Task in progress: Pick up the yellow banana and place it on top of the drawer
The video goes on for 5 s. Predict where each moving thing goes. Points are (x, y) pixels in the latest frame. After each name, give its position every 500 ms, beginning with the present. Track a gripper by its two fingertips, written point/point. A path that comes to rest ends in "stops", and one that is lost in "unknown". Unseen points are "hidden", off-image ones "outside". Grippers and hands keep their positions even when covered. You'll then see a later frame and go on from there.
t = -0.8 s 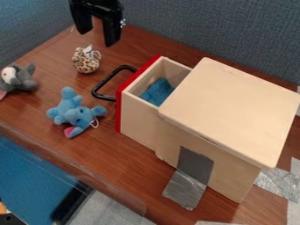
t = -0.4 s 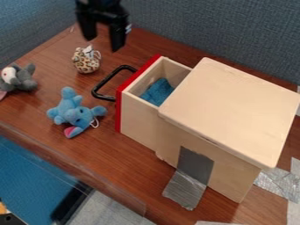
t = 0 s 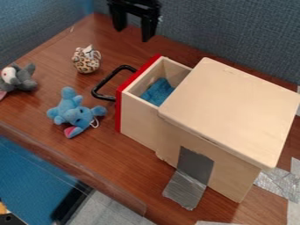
yellow banana: hidden hidden hidden hidden (151, 60) (139, 36) (140, 24) (165, 36) (189, 70) (191, 91) (193, 89)
black robot gripper: (120, 30)/(146, 40) (139, 50)/(165, 59) (151, 66)/(177, 74) (154, 67)/(173, 74) (151, 56)/(166, 62) (137, 33)/(154, 39) (138, 19)/(157, 26) (164, 30)/(185, 39) (188, 66)/(208, 76) (188, 92)/(210, 104) (197, 58)/(233, 76)

